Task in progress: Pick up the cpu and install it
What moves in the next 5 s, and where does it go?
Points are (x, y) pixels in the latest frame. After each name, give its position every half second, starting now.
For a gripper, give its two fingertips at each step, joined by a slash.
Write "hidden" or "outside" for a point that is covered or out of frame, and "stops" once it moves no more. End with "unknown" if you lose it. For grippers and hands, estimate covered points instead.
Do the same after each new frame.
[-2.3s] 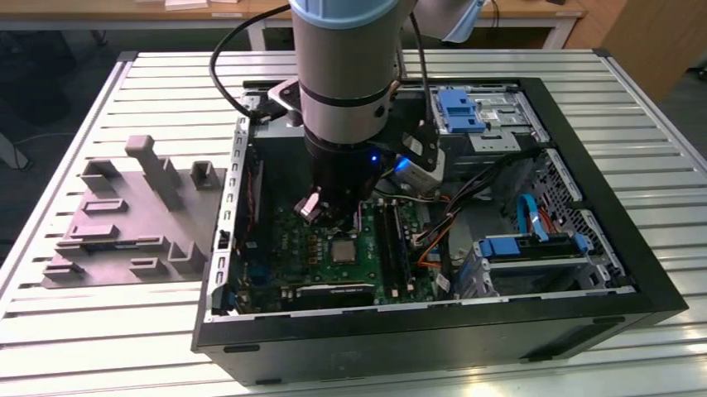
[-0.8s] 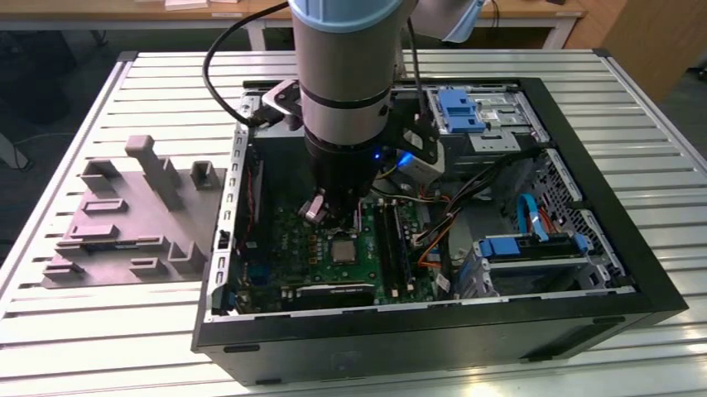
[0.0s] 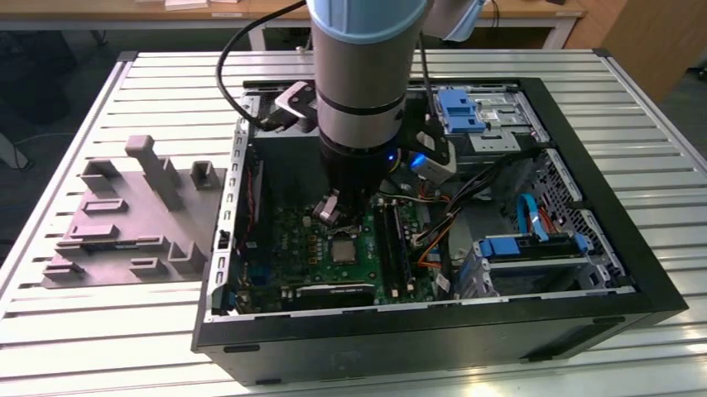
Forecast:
gripper: (359, 226)/(359, 226) (367, 225)/(367, 225) (368, 224)/(367, 224) (367, 224)/(367, 224) (367, 221)/(367, 222) stops

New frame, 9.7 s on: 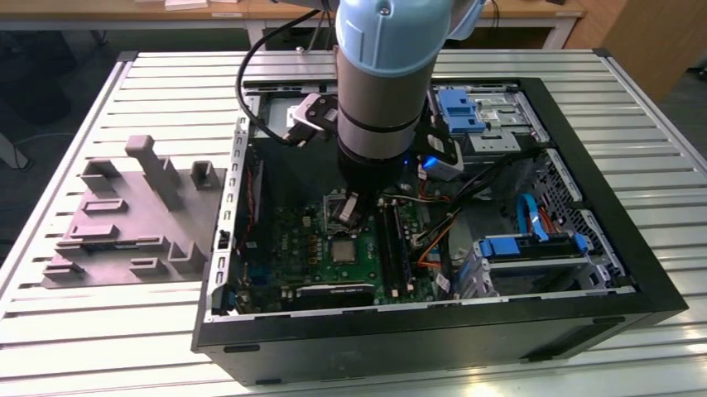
gripper: (372, 213)/(365, 225) (369, 218)/(368, 220) (379, 199)/(358, 236) (379, 200)/(358, 236) (379, 200)/(358, 236) (379, 200)/(358, 236) (377, 204)/(360, 234) stops

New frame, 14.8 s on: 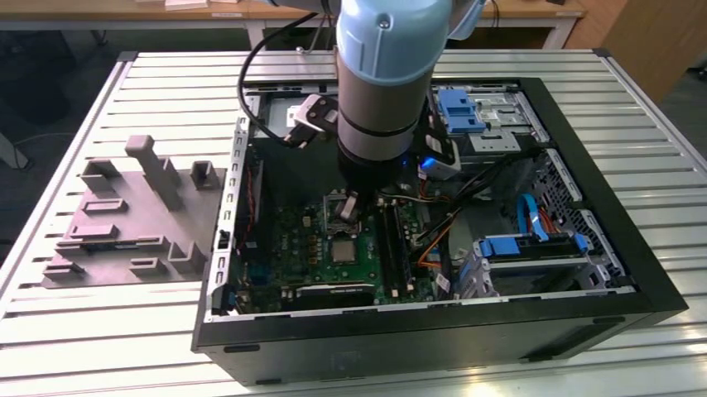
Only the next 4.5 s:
gripper: (368, 215)/(368, 215) (368, 209)/(368, 210) (370, 208)/(370, 208) (371, 205)/(371, 206) (372, 204)/(372, 204) (374, 202)/(374, 202) stops

